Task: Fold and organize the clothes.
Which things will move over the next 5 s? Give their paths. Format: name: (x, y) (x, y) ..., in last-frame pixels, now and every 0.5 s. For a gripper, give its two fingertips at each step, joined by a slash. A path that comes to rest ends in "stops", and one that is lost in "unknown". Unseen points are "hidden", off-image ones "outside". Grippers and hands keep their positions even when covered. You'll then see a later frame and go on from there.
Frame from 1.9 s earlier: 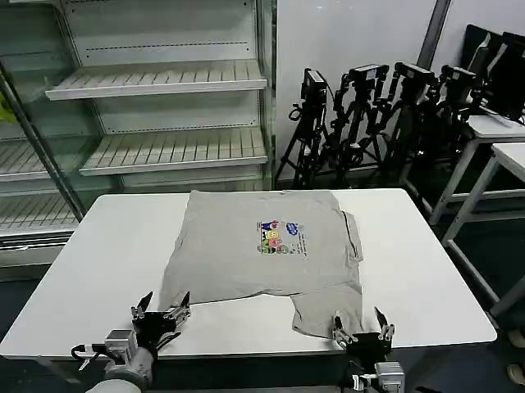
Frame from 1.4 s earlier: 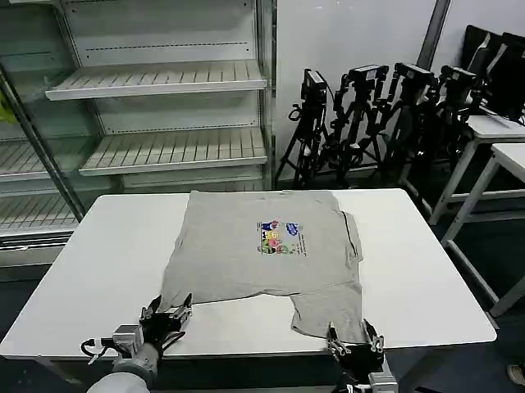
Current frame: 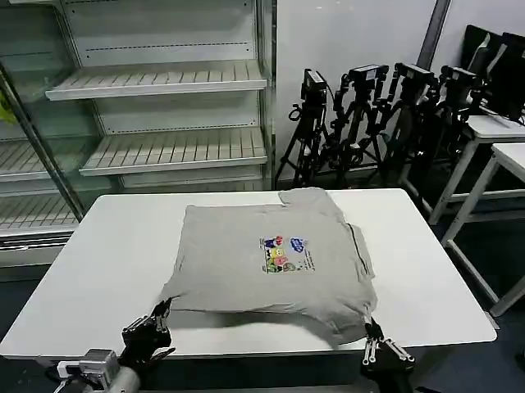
grey printed T-shirt: (275, 261) (275, 251) (274, 243) (274, 243) (274, 243) (274, 243) (274, 243) (276, 245) (279, 253) (282, 272) (283, 280)
robot's left gripper: (169, 303)/(170, 303) (175, 291)/(176, 291) (179, 260)/(182, 260) (172, 245)/(200, 246) (169, 253)/(197, 253) (167, 269)/(196, 269) (184, 276)/(185, 276) (183, 277)/(185, 277) (183, 282)/(184, 282) (177, 303)/(179, 303) (150, 314)/(184, 315)
robot's right gripper: (363, 304)/(363, 304) (367, 266)/(367, 266) (359, 235)/(359, 235) (334, 239)/(363, 233) (336, 245)/(365, 240) (346, 265)/(376, 261) (359, 274)/(359, 274) (359, 275)/(359, 275) (366, 279)/(366, 279) (370, 304)/(378, 302) (370, 301)/(406, 294)

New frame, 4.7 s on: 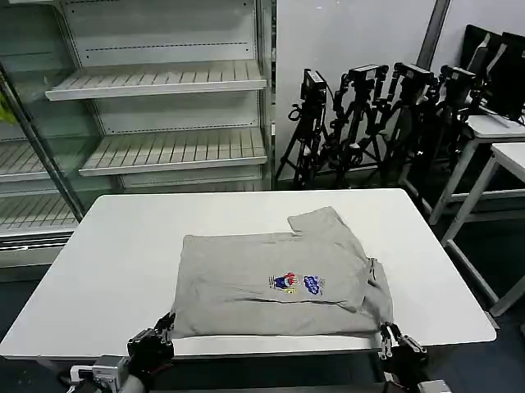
grey printed T-shirt: (283, 280) (283, 280) (283, 280) (283, 280) (282, 280) (280, 278) (279, 276) (278, 276) (277, 287) (278, 297) (278, 299)
robot's left gripper: (158, 315)/(190, 316) (142, 306)/(177, 307) (145, 271)/(178, 271) (174, 244)/(201, 245) (183, 238)/(207, 239) (195, 240)/(196, 240) (198, 240)/(199, 240) (192, 231)/(193, 231) (186, 239)/(187, 239) (186, 275)/(192, 276) (174, 282)/(202, 289)
robot's right gripper: (361, 315)/(395, 308) (374, 285)/(412, 278) (363, 240)/(396, 236) (337, 207)/(364, 202) (327, 199)/(351, 197) (331, 208)/(331, 208) (326, 206)/(326, 206) (334, 187)/(334, 187) (349, 210)/(349, 210) (365, 255)/(365, 255) (354, 273)/(385, 271)

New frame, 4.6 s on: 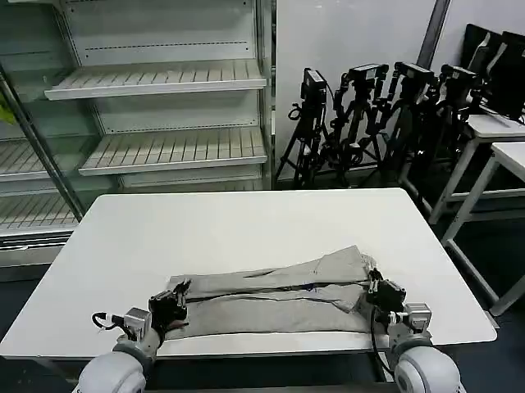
grey printed T-shirt: (278, 299) (278, 299) (278, 299) (278, 299) (270, 299) (218, 298) (224, 296) (248, 296) (255, 296) stops
robot's left gripper: (174, 277)/(202, 284) (171, 280)/(200, 287) (178, 290)/(179, 290) (187, 298)/(188, 298) (186, 302)/(187, 302) (124, 284)/(125, 284) (146, 263)/(146, 263) (239, 261)/(242, 257) (264, 272)/(277, 257) (226, 271)/(242, 259) (187, 286)/(206, 276)
robot's right gripper: (351, 262)/(380, 260) (356, 273)/(387, 271) (361, 279)/(394, 278) (366, 281)/(400, 281) (369, 281)/(403, 281) (370, 280)/(404, 281) (371, 286)/(405, 287) (375, 290)/(410, 292) (372, 291)/(407, 293) (367, 290)/(401, 291) (366, 290)/(400, 291)

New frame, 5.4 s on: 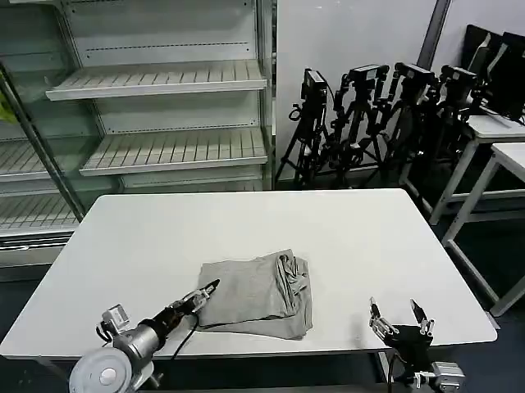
grey printed T-shirt: (256, 296) (257, 296) (260, 295) (221, 291) (140, 271) (181, 265) (237, 262) (262, 261) (268, 263) stops
robot's left gripper: (198, 293)/(216, 284) (218, 287)/(219, 287) (221, 285)/(221, 284) (192, 277)/(193, 277) (101, 244)/(103, 244) (190, 252)/(191, 252) (272, 245)/(296, 247) (293, 230)/(318, 236) (248, 224)/(276, 230) (182, 243)/(214, 247) (168, 257)/(203, 261)
robot's right gripper: (369, 290)/(403, 291) (369, 292)/(404, 293) (371, 292)/(407, 293) (371, 287)/(406, 288) (368, 283)/(403, 284) (368, 283)/(404, 284) (369, 281)/(405, 282) (368, 276)/(404, 276) (364, 269)/(401, 268) (364, 261)/(401, 258) (361, 258)/(400, 255)

